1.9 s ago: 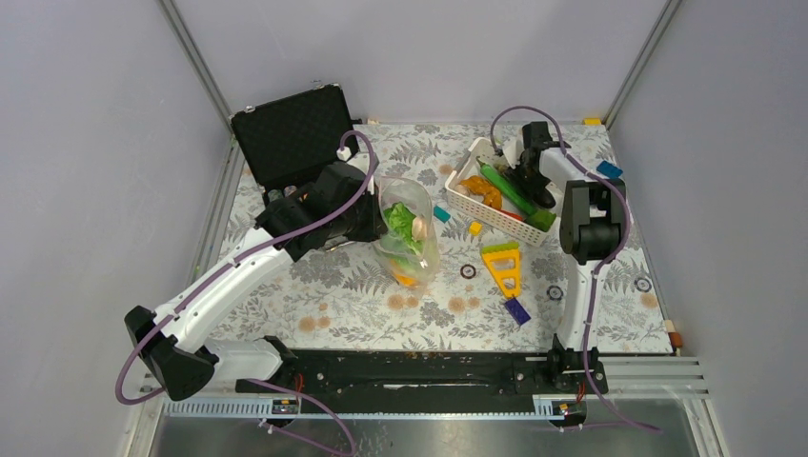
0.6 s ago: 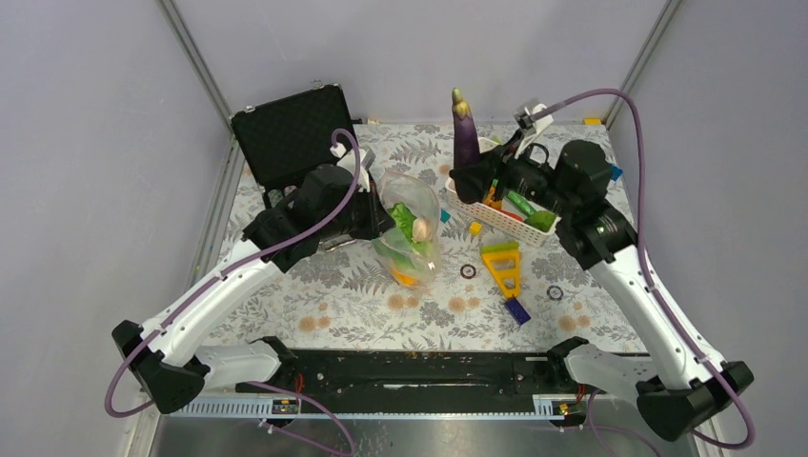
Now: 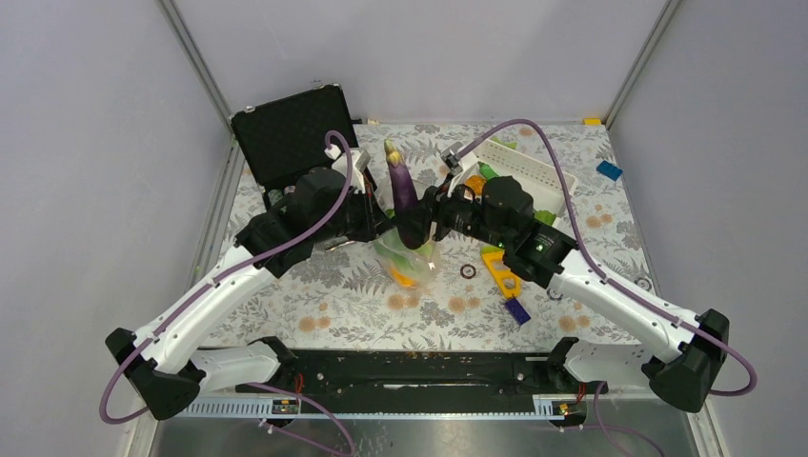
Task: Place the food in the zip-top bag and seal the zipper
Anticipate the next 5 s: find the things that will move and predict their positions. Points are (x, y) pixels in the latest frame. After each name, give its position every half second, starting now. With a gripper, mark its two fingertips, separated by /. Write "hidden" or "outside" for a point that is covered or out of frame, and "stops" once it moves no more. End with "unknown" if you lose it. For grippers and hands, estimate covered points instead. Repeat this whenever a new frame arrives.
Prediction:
purple eggplant: (405, 198) (402, 216) (409, 229) stops
long green pepper: (508, 191) (508, 191) (508, 191) (508, 191) (508, 191) (508, 192) (508, 188) (508, 183) (513, 187) (535, 186) (485, 159)
robot's right gripper: (393, 218)/(407, 207) (394, 222)/(417, 206) (399, 222)/(430, 201) (463, 157)/(504, 150) (479, 165)/(512, 154) (483, 180)/(505, 165) (485, 180)/(501, 166) (485, 173)/(499, 160) (490, 175)/(498, 167) (502, 157)/(513, 148) (463, 131)/(476, 120)

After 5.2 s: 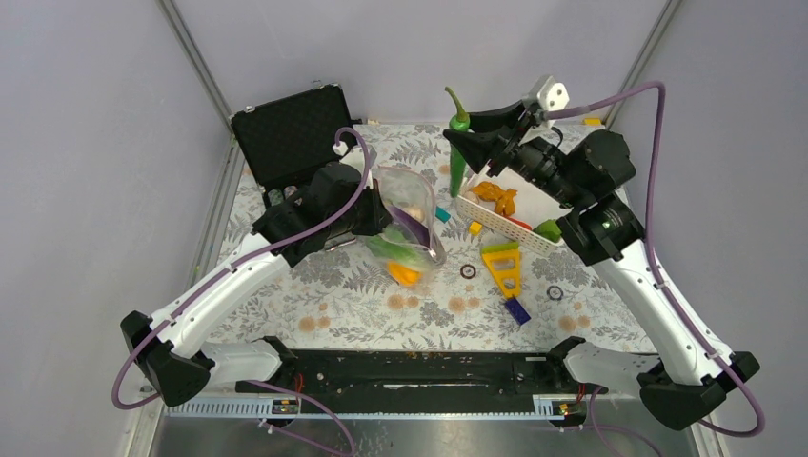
long green pepper: (457, 145) (412, 157) (394, 166) (390, 183) (390, 193) (395, 198) (407, 221) (413, 231) (414, 228) (417, 228) (420, 227)
pale egg: (413, 216) (412, 216) (410, 217) (410, 217) (411, 217) (413, 219) (415, 223) hidden hidden (428, 236) (431, 237)
robot's right gripper: (443, 130)/(454, 116) (404, 140)/(411, 123) (381, 156)/(388, 142) (374, 177)/(386, 158) (377, 184)/(391, 159) (373, 159)/(374, 158) (393, 200)/(393, 200) (417, 238)/(417, 236) (417, 252)/(418, 221) (434, 190)/(469, 165) (510, 179)/(547, 170)

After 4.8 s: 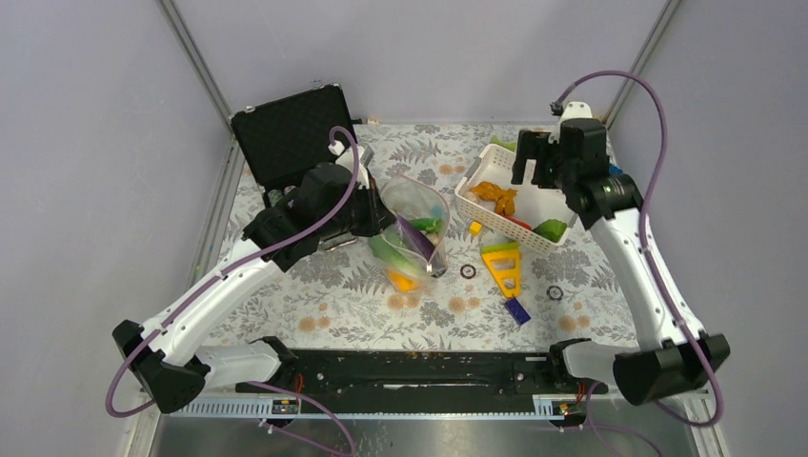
purple eggplant: (415, 239) (415, 239) (415, 236) (415, 231) (415, 228) (415, 225) (415, 221) (415, 221) (415, 226) (415, 230) (414, 233)
long green pepper: (420, 227) (420, 227) (420, 225) (419, 219) (419, 215) (420, 213) (420, 209) (420, 208) (419, 212) (420, 216) (419, 221)
orange-red carrot with green leaves: (526, 225) (526, 225) (526, 225) (525, 226) (525, 226) (522, 226) (519, 221) (515, 213) (521, 184) (480, 141) (408, 154)
pale egg: (431, 237) (431, 237) (429, 235) (428, 230) (428, 227) (429, 223) (429, 219) (429, 218) (428, 223) (429, 227) (428, 231)
robot's right gripper: (513, 168)/(553, 169) (509, 193)/(535, 172) (503, 216)/(520, 194) (504, 214)/(522, 192) (498, 209)/(515, 187) (500, 225)/(509, 202) (507, 232)/(515, 210) (510, 223)/(516, 211) (522, 197)/(531, 181) (462, 154)/(476, 140) (391, 164)/(400, 155)

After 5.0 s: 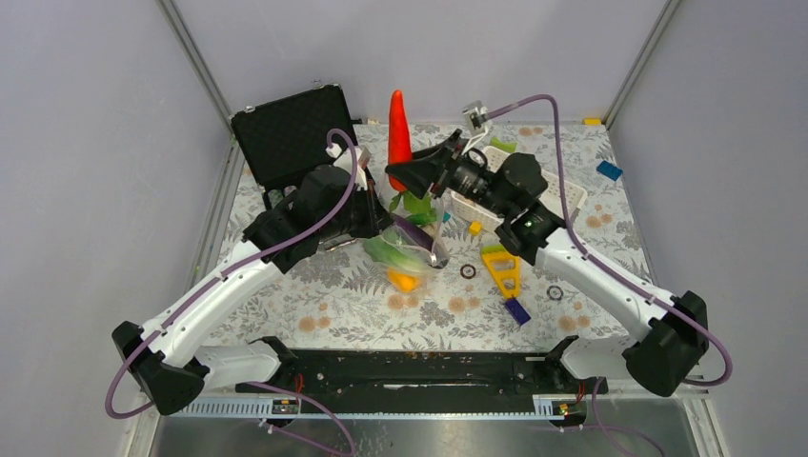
orange-red carrot with green leaves: (401, 155) (398, 185) (400, 220) (402, 223) (411, 229) (412, 226) (414, 224) (412, 220) stops
robot's right gripper: (387, 167)/(396, 158) (387, 210)/(401, 203) (395, 241)/(419, 225) (384, 219)/(407, 202) (393, 215)/(402, 210) (397, 216)/(421, 203) (417, 195)/(456, 173) (493, 168)/(531, 158) (495, 188)/(522, 175) (496, 200)/(523, 191) (495, 202)/(518, 193)

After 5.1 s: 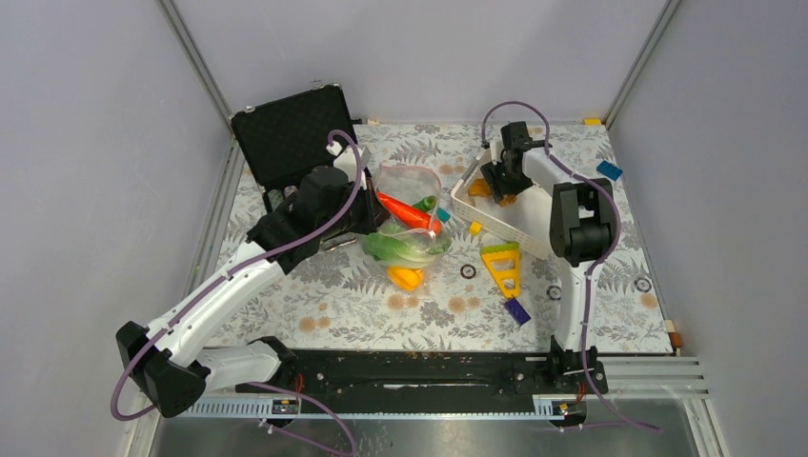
golden-brown chicken wing: (492, 191) (491, 187) (498, 186) (500, 169) (467, 161) (410, 177) (392, 197) (395, 202) stops
robot's right gripper: (497, 202)/(514, 194) (501, 199)/(510, 195) (506, 203)/(516, 198) (525, 185)/(538, 180) (477, 173)/(490, 164) (414, 194)/(424, 183) (395, 209)/(416, 190) (397, 210)/(424, 187) (452, 172)/(491, 164) (510, 172)/(543, 184) (488, 189)/(515, 202)

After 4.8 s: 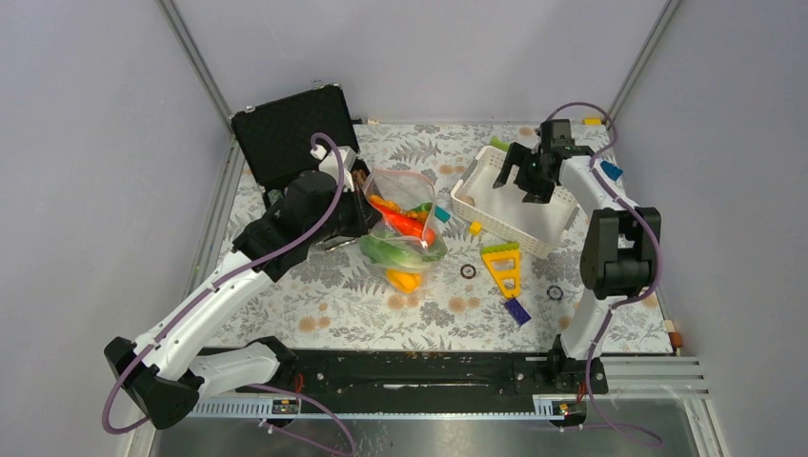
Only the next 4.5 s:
small beige food piece: (468, 199) (468, 199) (466, 197) (468, 198) (473, 199) (479, 199) (489, 190) (477, 187) (429, 197) hidden
robot's right gripper: (494, 186)/(523, 199) (470, 185)/(497, 197) (460, 190)/(485, 204) (462, 192)/(484, 203) (462, 197)/(482, 206) (471, 201)/(480, 205) (483, 183)/(493, 186) (471, 166)/(481, 168) (413, 183)/(422, 179) (386, 204)/(406, 192)

